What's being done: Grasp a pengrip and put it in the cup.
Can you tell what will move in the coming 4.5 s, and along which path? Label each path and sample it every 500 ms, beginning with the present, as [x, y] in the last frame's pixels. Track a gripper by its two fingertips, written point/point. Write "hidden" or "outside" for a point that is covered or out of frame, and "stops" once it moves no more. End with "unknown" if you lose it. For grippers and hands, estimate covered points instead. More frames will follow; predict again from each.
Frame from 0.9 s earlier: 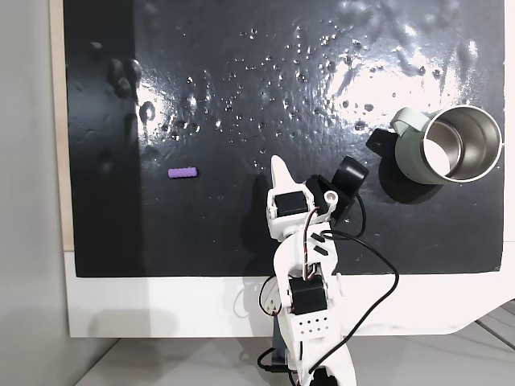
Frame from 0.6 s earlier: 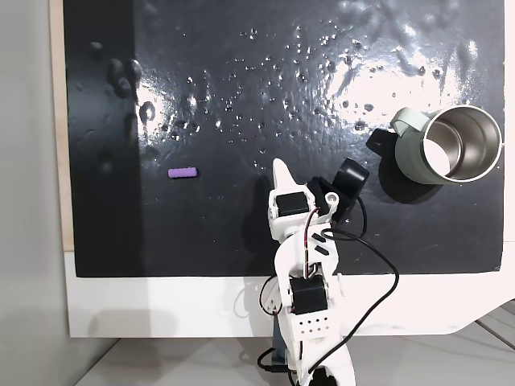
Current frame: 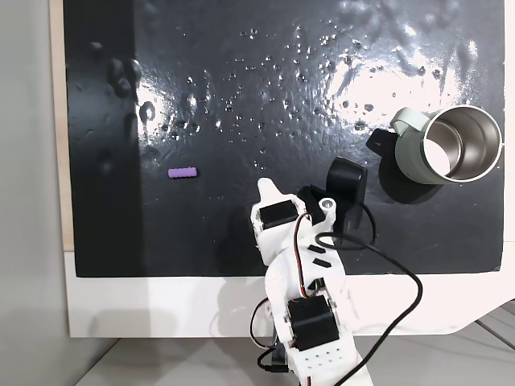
purple pen grip: [183, 172] [183, 172] hidden hidden hidden hidden hidden hidden [377, 123] [447, 144]
gripper: [267, 180]/[267, 180] [201, 162]/[201, 162] [184, 170]/[179, 129] [197, 183]/[195, 147] [193, 182]/[191, 150] [189, 182]/[188, 178] [179, 162]/[179, 161] [230, 127]/[230, 126] [404, 136]/[405, 135] [477, 161]/[478, 160]

